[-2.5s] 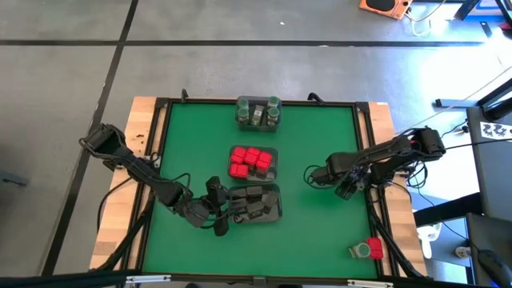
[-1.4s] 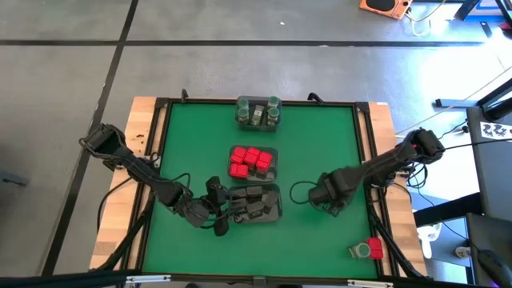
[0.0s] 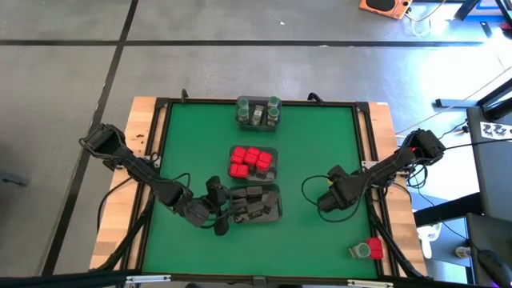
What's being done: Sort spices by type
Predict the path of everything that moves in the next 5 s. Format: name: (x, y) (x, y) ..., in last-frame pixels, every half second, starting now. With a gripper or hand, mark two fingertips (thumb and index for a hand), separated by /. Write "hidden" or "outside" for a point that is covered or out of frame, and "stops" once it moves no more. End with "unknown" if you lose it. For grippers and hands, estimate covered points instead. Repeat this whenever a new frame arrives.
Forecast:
black-lidded spice container: hidden hidden hidden hidden hidden hidden (284, 223) (273, 224) (270, 228) (270, 218) (270, 204)
robot's left gripper: (241, 198)/(243, 208) (241, 198)/(243, 208) (241, 198)/(243, 208) (241, 198)/(243, 208) (242, 194)/(244, 204) (244, 190)/(247, 200) (248, 192)/(251, 209) (261, 215)/(261, 235) (271, 215)/(272, 233) (271, 223)/(270, 231) (257, 217)/(257, 225)
robot's right gripper: (342, 187)/(352, 180) (335, 190)/(353, 181) (325, 197)/(341, 189) (327, 203)/(337, 196) (320, 205)/(323, 201) (294, 227)/(295, 221) (283, 229)/(284, 223) (269, 228)/(270, 222) (267, 232)/(267, 225) (266, 233)/(266, 225) (273, 242)/(272, 227)

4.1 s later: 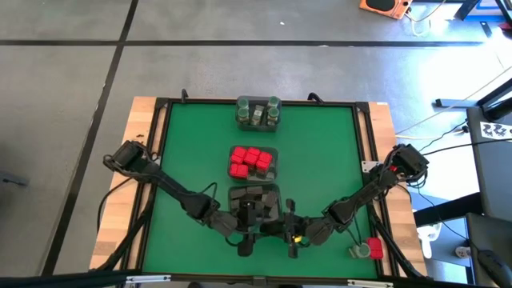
black-lidded spice container: (270, 229) (270, 215) (270, 201) (265, 211) stops
robot's left gripper: (271, 218)/(271, 235) (269, 224)/(269, 231) (257, 213)/(257, 221) (262, 209)/(262, 217) (262, 206)/(263, 220) (254, 217)/(254, 233) (255, 220)/(255, 236) (257, 217)/(257, 232) (259, 212)/(260, 226) stops
robot's right gripper: (267, 232)/(267, 225) (266, 235)/(266, 225) (273, 242)/(272, 227) (274, 240)/(273, 225) (274, 240)/(273, 225) (300, 254)/(296, 238) (299, 250)/(297, 230) (341, 257)/(341, 236) (358, 263)/(361, 242) (357, 258)/(361, 240) (350, 252)/(352, 242)

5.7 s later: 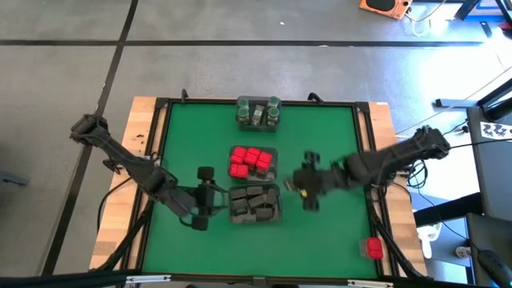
green-lidded spice jar: (292, 184) (272, 131) hidden hidden hidden hidden hidden (279, 103) stops
robot's left gripper: (230, 195)/(229, 208) (224, 179)/(224, 191) (226, 162)/(227, 173) (224, 152)/(226, 163) (224, 152)/(226, 162) (224, 152)/(227, 162) (227, 164)/(228, 175) (236, 182)/(236, 193) (241, 190)/(241, 201) (246, 191)/(246, 202) (246, 192)/(246, 202)
robot's right gripper: (293, 189)/(294, 177) (274, 132)/(276, 121) (264, 120)/(266, 111) (265, 122)/(268, 113) (268, 121)/(273, 114) (268, 121)/(275, 111) (279, 149)/(284, 133) (303, 192)/(305, 174) (330, 221)/(332, 202) (362, 248)/(365, 232) (379, 254)/(380, 250)

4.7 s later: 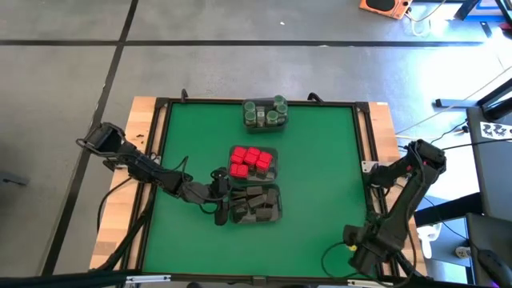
red-lidded spice container: hidden hidden hidden hidden hidden hidden hidden (308, 198) (282, 184) (257, 169) (257, 170)
robot's left gripper: (246, 191)/(246, 202) (246, 192)/(246, 203) (246, 192)/(246, 203) (246, 192)/(246, 203) (245, 192)/(246, 203) (245, 192)/(246, 203) (245, 192)/(246, 203) (245, 190)/(246, 201) (232, 180)/(233, 191) stops
robot's right gripper: (369, 251)/(371, 240) (377, 252)/(378, 250) (368, 246)/(368, 245) (343, 221)/(344, 220) (345, 224)/(348, 220) (333, 219)/(349, 211) (333, 220)/(342, 214) (310, 206)/(315, 196) (271, 181)/(272, 169) (262, 175)/(262, 164) (263, 176)/(263, 165)

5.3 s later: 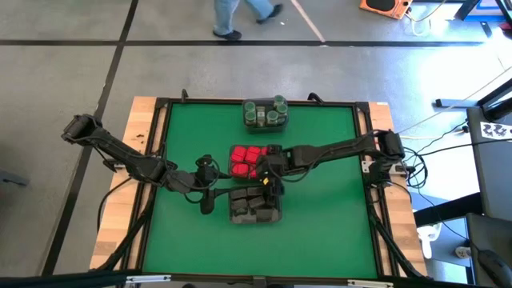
human hand on the right: outside outside outside outside outside outside outside outside (372, 40)/(371, 46) (318, 21)/(317, 27) (297, 40)/(298, 45)
robot's left gripper: (232, 179)/(232, 190) (234, 173)/(234, 181) (229, 157)/(229, 157) (215, 157)/(215, 157) (209, 156)/(209, 156) (204, 156)/(204, 157) stops
robot's right gripper: (266, 182)/(266, 162) (285, 179)/(284, 168) (297, 167)/(297, 165) (310, 157)/(310, 156) (320, 155)/(320, 155) stops

